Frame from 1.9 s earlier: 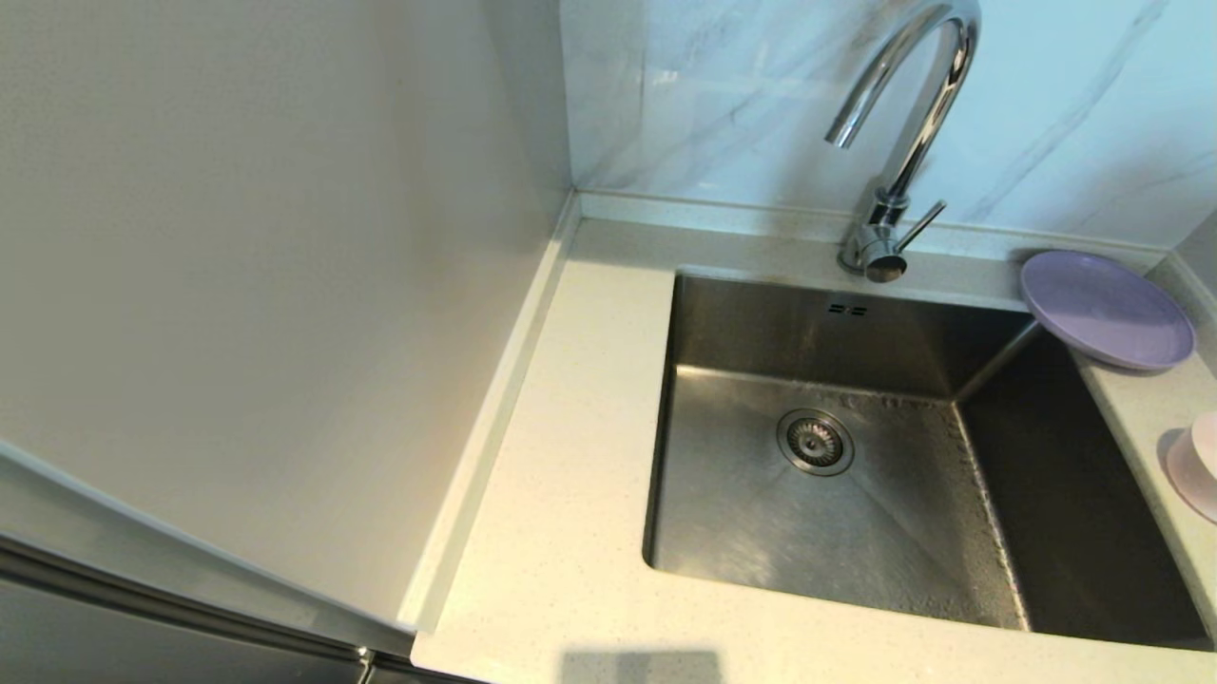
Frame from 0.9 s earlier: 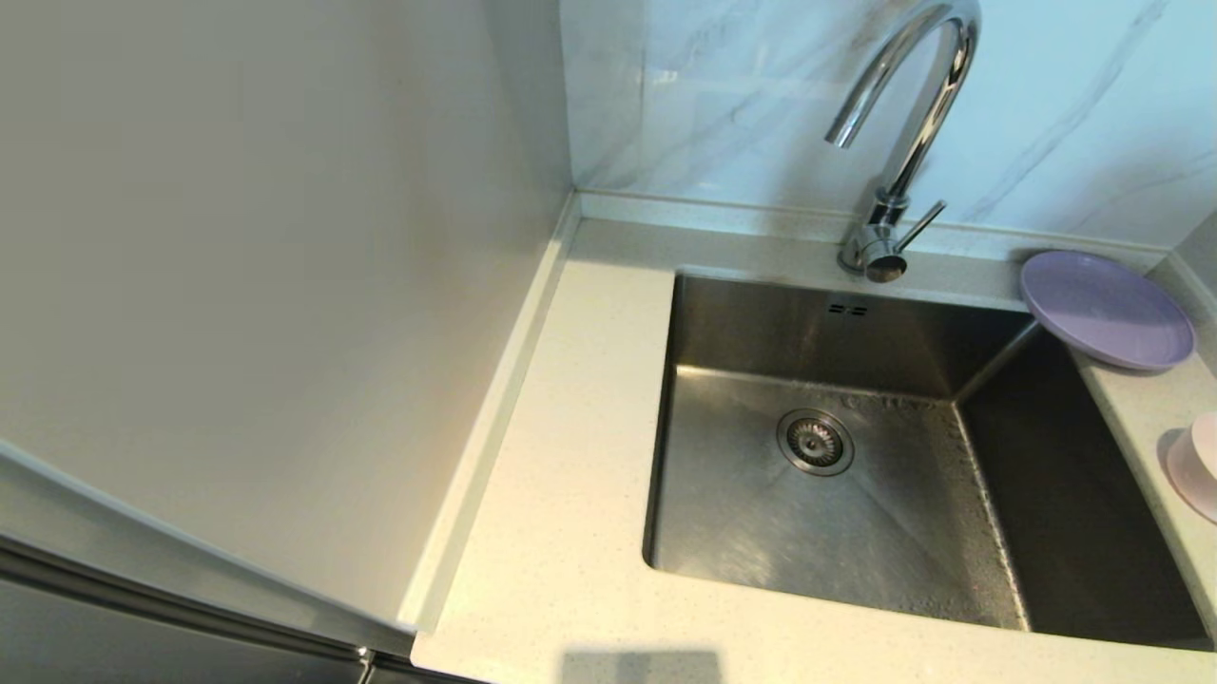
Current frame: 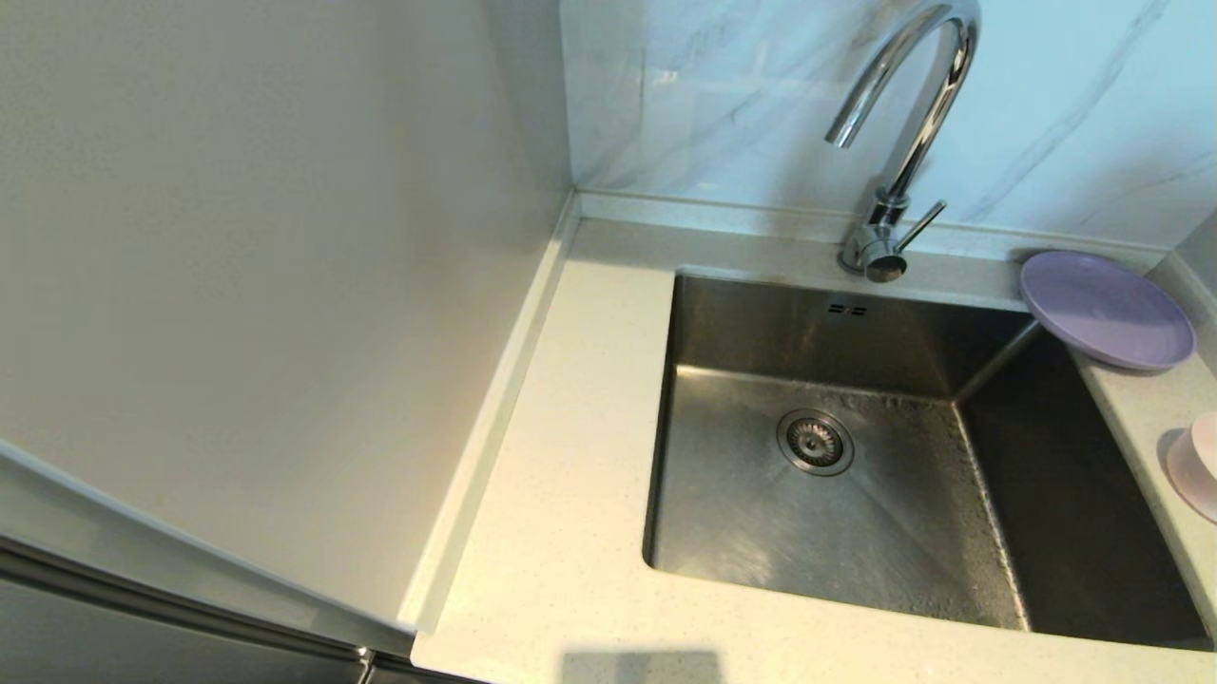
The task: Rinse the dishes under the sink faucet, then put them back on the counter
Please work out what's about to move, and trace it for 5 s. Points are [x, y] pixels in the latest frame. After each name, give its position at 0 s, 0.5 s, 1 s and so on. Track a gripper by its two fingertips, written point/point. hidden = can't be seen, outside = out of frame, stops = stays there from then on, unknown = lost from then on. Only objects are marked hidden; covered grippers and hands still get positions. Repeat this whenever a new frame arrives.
robot's right gripper: outside outside outside outside outside outside outside [1191, 263]/[1192, 265] [1130, 230]/[1130, 232] [1077, 192]/[1077, 193] [1075, 160]/[1075, 161]

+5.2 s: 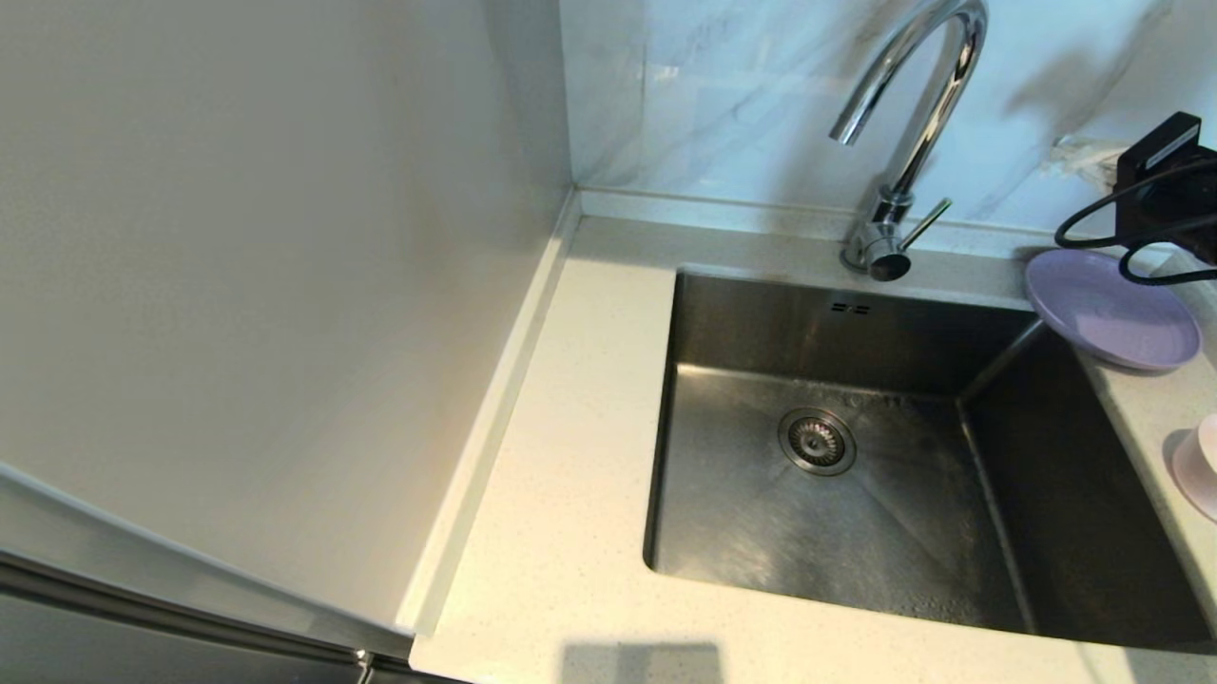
robot's right gripper: [1059, 156]/[1059, 157] [1028, 174]/[1029, 176] [978, 175]/[978, 177] [973, 162]/[973, 163] [955, 173]/[956, 174] [943, 188]/[944, 189] [939, 209]/[940, 210] [954, 185]/[955, 186] [1055, 104]/[1056, 105] outside outside

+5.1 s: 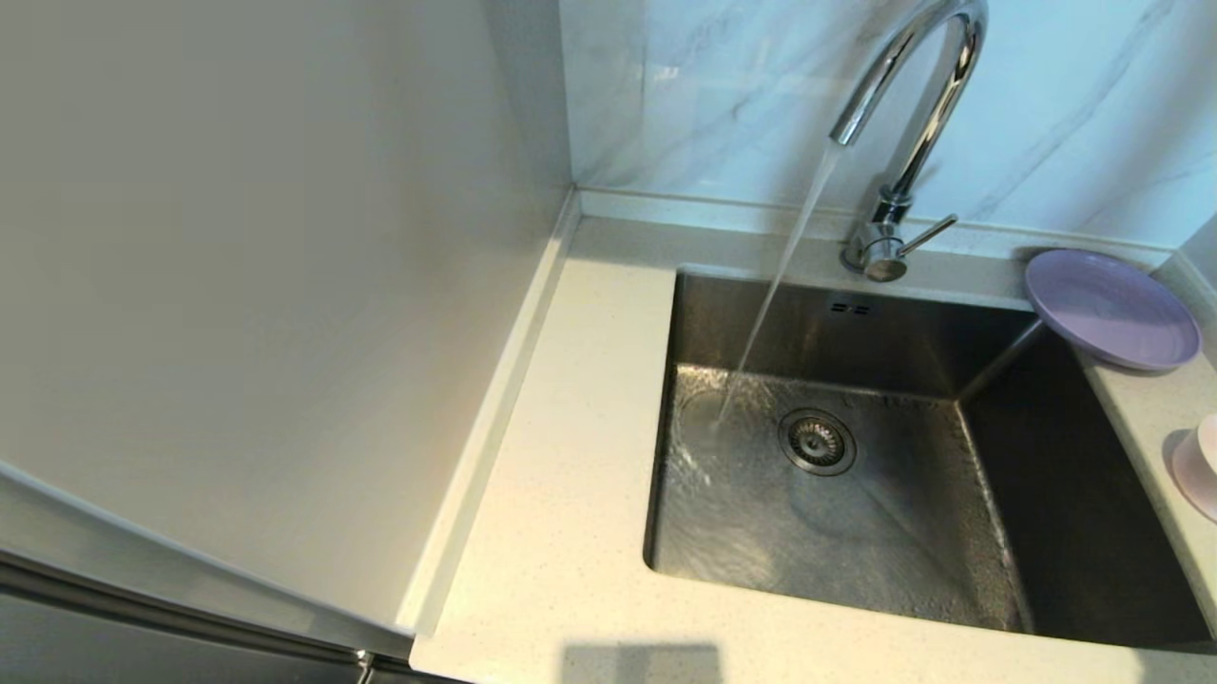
curved chrome faucet spout: [915, 91] [915, 91] [915, 91] [915, 91] [915, 91] [915, 91] [915, 91] [918, 91] [927, 91] [943, 93] [964, 96]
robot's right gripper: outside outside outside [794, 50]/[797, 51] [800, 61]/[803, 62] [826, 86]/[829, 86] [823, 98]/[825, 99] [843, 89]/[845, 90] [880, 91]/[883, 91] [920, 89]/[923, 89] [962, 90]/[964, 91]

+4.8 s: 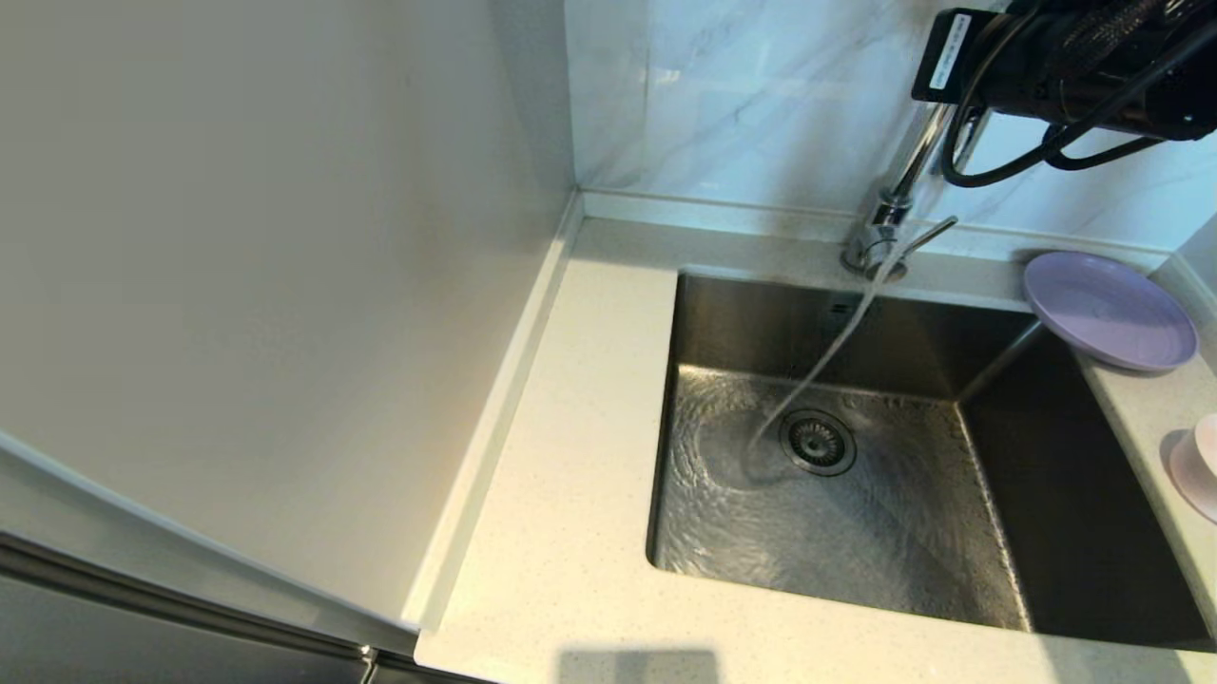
robot's right gripper: [949, 88]/[952, 88] [963, 82]/[965, 83] [954, 14]/[957, 15] outside outside outside outside outside outside outside outside

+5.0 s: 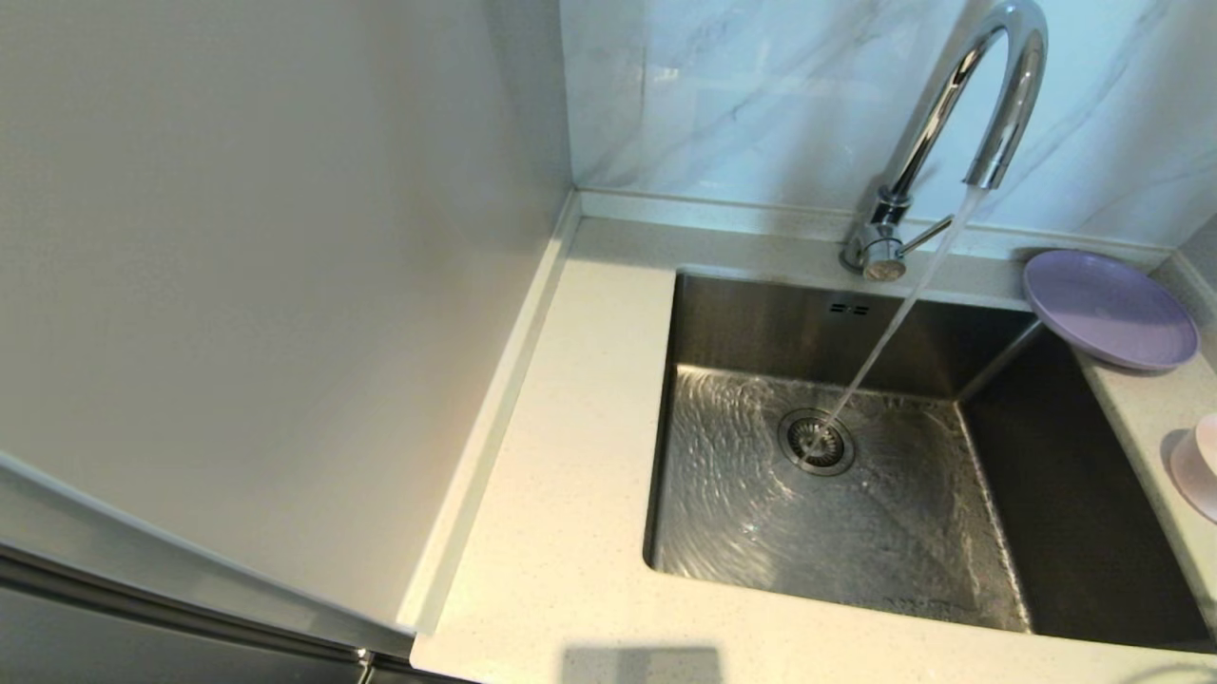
pink bowl: [1211, 467] [1211, 467] [1211, 467] [1207, 458] [1183, 408] [1183, 408] [1183, 408] hidden [1183, 408] stops
white bowl: hidden hidden hidden hidden hidden hidden [1215, 500] [1165, 409] [1095, 365] [1038, 335] [996, 326]
robot's right gripper: outside outside outside outside outside outside outside outside [1178, 369]/[1182, 369] [1114, 332]/[1117, 332] [1050, 315]/[1053, 315]

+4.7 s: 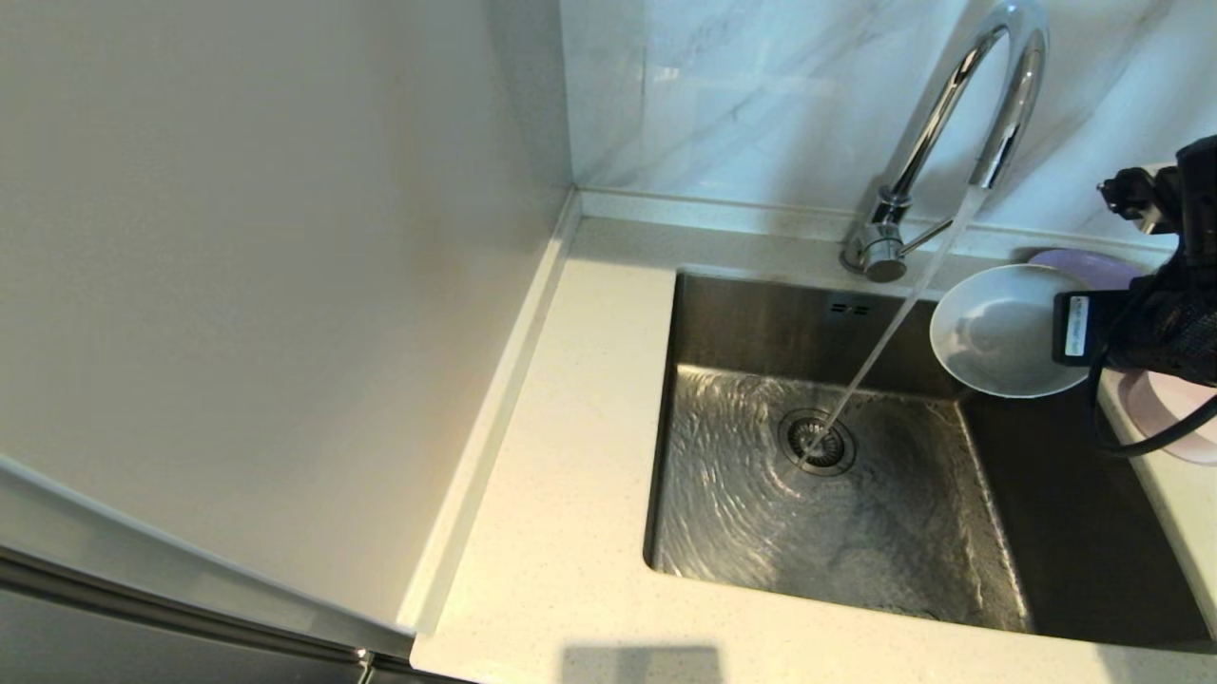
white bowl: [1015, 331] [986, 324] [966, 324] [978, 334] [1014, 340] [1088, 342] [1139, 266] [1190, 190] [1184, 216] [1154, 283] [1098, 344]
robot's right gripper: [1089, 327]/[1092, 327] [1039, 311]/[1042, 311] [1037, 313]/[1040, 313] [1051, 324]/[1054, 324] [1084, 348]/[1088, 348] [1170, 345]/[1173, 345] outside outside outside outside [1144, 419]/[1146, 421]

